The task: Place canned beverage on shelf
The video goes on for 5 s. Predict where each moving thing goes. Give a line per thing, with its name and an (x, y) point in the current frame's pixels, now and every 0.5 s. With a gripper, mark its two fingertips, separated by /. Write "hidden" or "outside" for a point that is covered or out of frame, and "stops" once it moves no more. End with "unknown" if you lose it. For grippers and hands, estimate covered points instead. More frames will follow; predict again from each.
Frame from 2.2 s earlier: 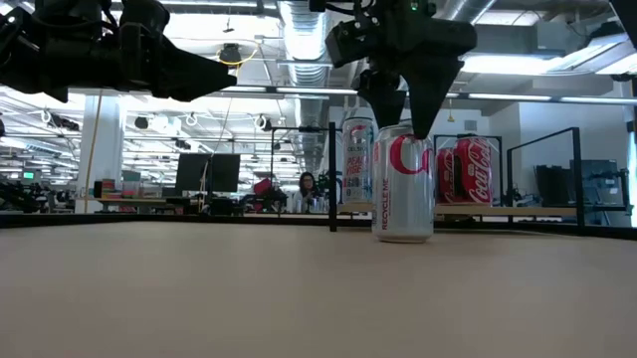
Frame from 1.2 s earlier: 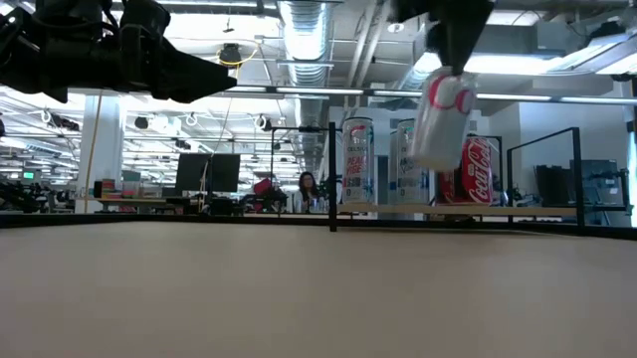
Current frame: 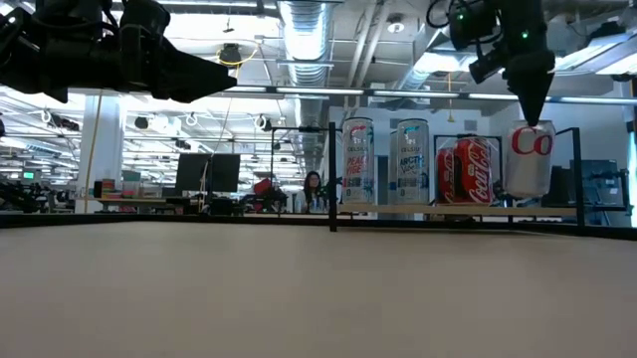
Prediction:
silver Diet Coke can: (529, 159) (526, 165) (523, 170) (523, 171) (523, 171) (518, 172) (512, 173) (506, 175) (501, 175) stops
robot's right gripper: (528, 139)/(527, 138) (525, 143)/(526, 141) (529, 141)/(532, 139) (536, 138)/(537, 139) (523, 153)/(523, 153) (522, 156)/(522, 156) (513, 156)/(513, 156) (507, 156)/(508, 156) (509, 170)/(510, 170) (504, 169)/(504, 169) (505, 134)/(505, 134)

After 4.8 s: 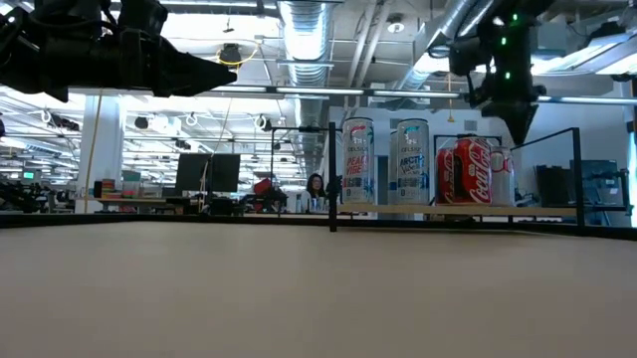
silver Diet Coke can: hidden hidden hidden hidden hidden hidden hidden hidden hidden (386, 109) (378, 147)
robot's left gripper: (234, 76)/(226, 70) (249, 64)/(238, 35) (171, 42)/outside outside outside outside outside outside outside (351, 89)/(361, 45) (354, 157)/(358, 141)
robot's right gripper: (510, 160)/(510, 160) (485, 80)/(485, 80) outside (386, 99)/(385, 99) (353, 123)/(352, 123) (347, 128)/(346, 128) (356, 124)/(355, 124) (409, 163)/(407, 163) (502, 178)/(499, 177) (504, 77)/(502, 77) (506, 85)/(504, 85)

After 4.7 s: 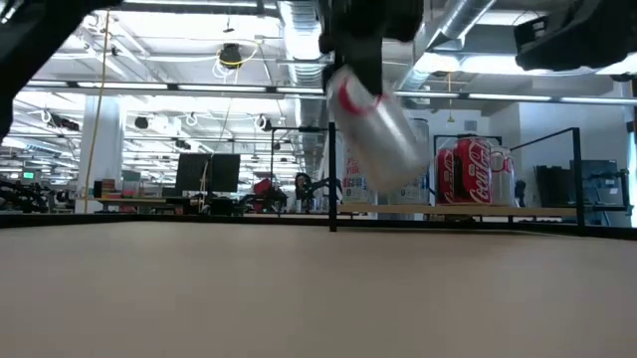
silver Diet Coke can: (378, 129) (377, 159) (376, 182) stops
robot's left gripper: (364, 114)/(373, 84) (357, 159)/(359, 143) (354, 161)/(358, 142) (302, 137)/(301, 131) (252, 67)/(244, 66) (212, 104)/(202, 90) (187, 94)/(174, 75) (172, 84)/(151, 62) (169, 111)/(149, 91) (166, 123)/(146, 104) (165, 124)/(146, 105)
robot's right gripper: (507, 84)/(505, 84) (504, 91)/(502, 91) (497, 103)/(495, 103) (494, 92)/(492, 93) (482, 47)/(480, 48) outside (442, 9)/(440, 11) (435, 15)/(434, 18) (414, 17)/(410, 24) (391, 26)/(386, 50) (374, 48)/(376, 72)

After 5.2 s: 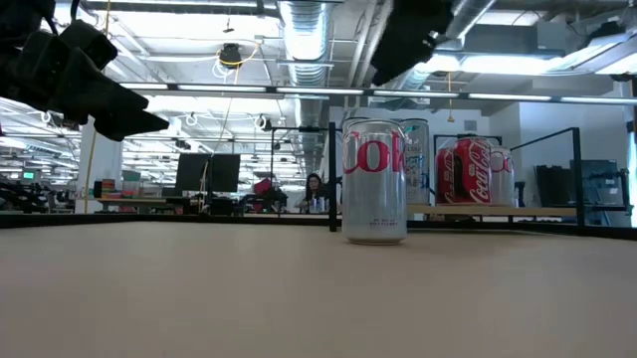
silver Diet Coke can: (374, 182) (374, 182) (374, 182) (374, 182) (374, 182) (374, 182) (376, 182) (376, 182) (376, 182) (377, 182) (397, 179)
robot's right gripper: (369, 85)/(371, 102) (365, 124)/(367, 135) (370, 132)/(370, 142) (358, 128)/(360, 139) (348, 124)/(354, 138) (357, 126)/(363, 148) (360, 131)/(363, 150) (362, 118)/(365, 139) (372, 146)/(373, 160) (365, 152)/(367, 164) (372, 148)/(373, 159)

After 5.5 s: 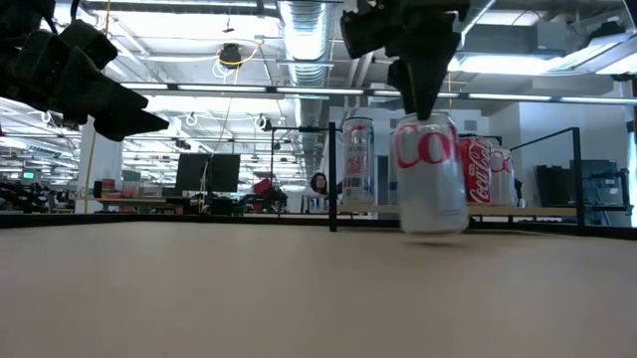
silver Diet Coke can: (431, 174) (452, 123) (524, 127) (532, 145) (529, 153) (531, 167) (531, 172) (527, 171) (525, 171) stops
robot's right gripper: (414, 138)/(408, 147) (445, 99)/(439, 108) (516, 97)/(510, 103) (530, 125)/(520, 125) (523, 133)/(515, 131) (522, 150)/(517, 150) (521, 156)/(516, 156) (514, 154)/(509, 155) stops

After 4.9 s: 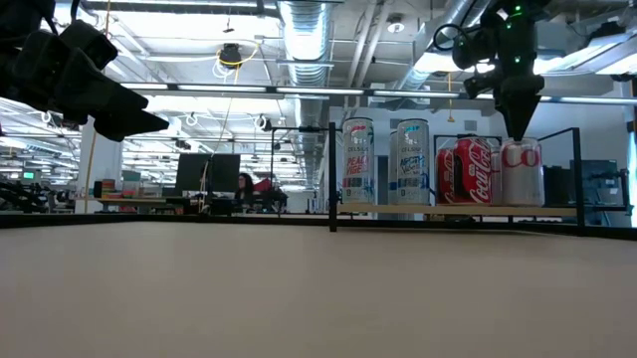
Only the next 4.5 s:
robot's right gripper: (510, 154)/(507, 154) (507, 149)/(504, 148) (475, 78)/(477, 99) (468, 39)/(461, 55) (464, 99)/(463, 101) (473, 120)/(471, 122) (480, 164)/(478, 166) (488, 186)/(486, 187) stops

